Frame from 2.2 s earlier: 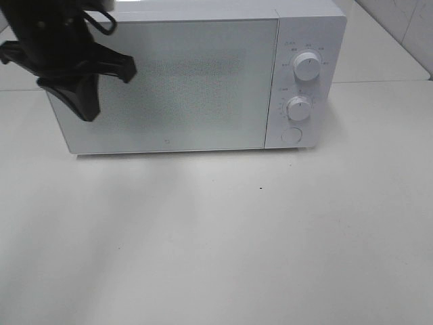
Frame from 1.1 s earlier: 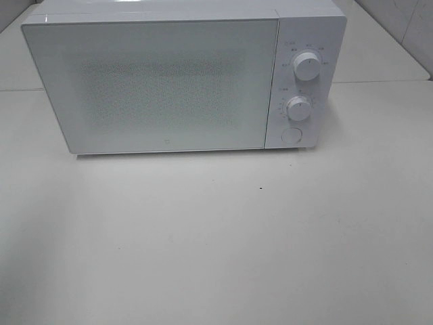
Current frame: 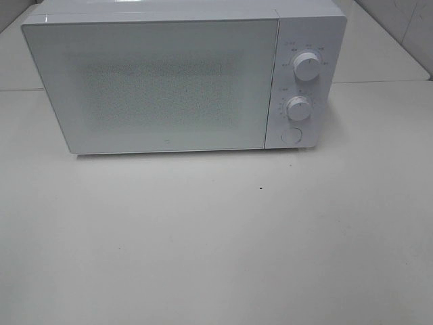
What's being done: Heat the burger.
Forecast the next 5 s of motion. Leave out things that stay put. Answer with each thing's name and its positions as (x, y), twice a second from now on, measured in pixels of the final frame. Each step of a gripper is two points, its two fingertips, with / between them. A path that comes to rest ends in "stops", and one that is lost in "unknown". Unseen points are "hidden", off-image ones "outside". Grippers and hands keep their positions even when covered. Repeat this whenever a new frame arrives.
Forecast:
right gripper: outside outside outside outside outside (409, 54)/(429, 49) (386, 74)/(404, 73) (352, 83)/(368, 82) (319, 82)/(335, 82) (299, 87)/(318, 88) (288, 105)/(313, 104)

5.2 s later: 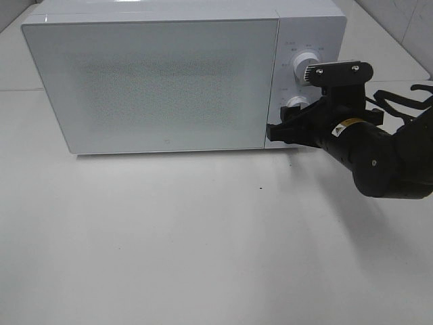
right gripper: (285, 110)/(311, 110) (286, 111)/(311, 110) (286, 111)/(311, 110) (287, 112)/(311, 110) (290, 107)/(305, 115) (293, 101)/(300, 120) (294, 96)/(297, 123) (282, 93)/(295, 126) (272, 114)/(291, 103) (279, 152)/(315, 141) (331, 155)/(374, 152)

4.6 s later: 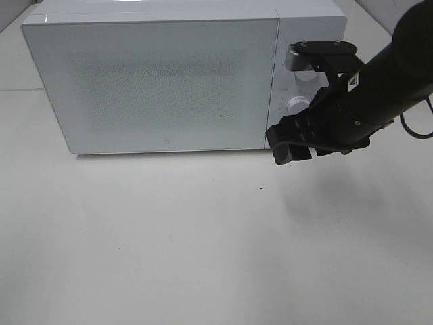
right gripper: (281, 160)/(321, 152) (343, 154)/(388, 152) (387, 172)/(432, 168) outside outside outside outside outside outside outside outside

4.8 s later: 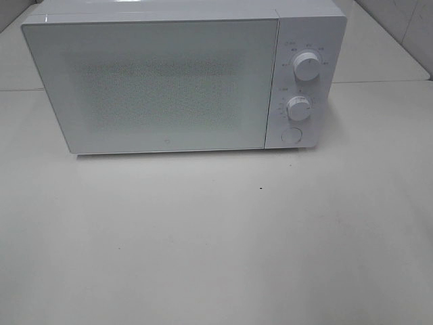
right gripper: outside (427, 82)/(432, 81) (398, 90)/(410, 86) (354, 106)/(372, 98) (301, 121)/(312, 115) (284, 137)/(288, 138) (286, 134)/(289, 137) (291, 129)/(293, 133) (289, 134)/(292, 137) (287, 134)/(290, 137) (285, 137)/(288, 140)

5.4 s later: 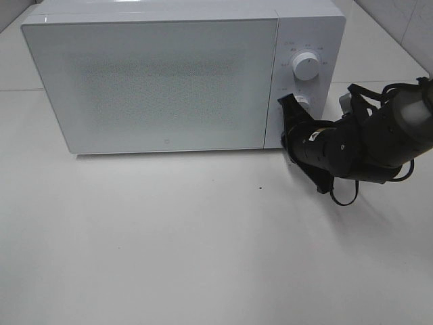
white microwave door: (158, 87) (158, 87) (158, 87) (157, 91) (155, 99) (153, 107) (131, 125) (98, 150) (86, 157) stops
right gripper: (285, 137)/(288, 140) (285, 137)/(288, 140) (285, 136)/(288, 139) (285, 135)/(288, 138) (284, 134)/(288, 138) (284, 134)/(288, 138) (280, 128)/(283, 131) (273, 117)/(276, 120) (290, 124)/(294, 127) (301, 148)/(306, 151) (310, 177)/(315, 179)

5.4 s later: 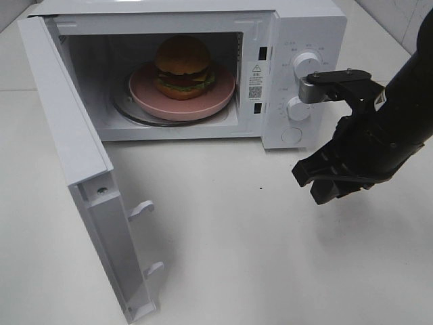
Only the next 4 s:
right gripper: (316, 199)/(323, 201) (287, 195)/(294, 202) (257, 167)/(263, 173) (219, 151)/(232, 163) (196, 139)/(210, 154) (184, 131)/(192, 145) (172, 122)/(175, 136) (174, 117)/(176, 133) (179, 113)/(181, 131)

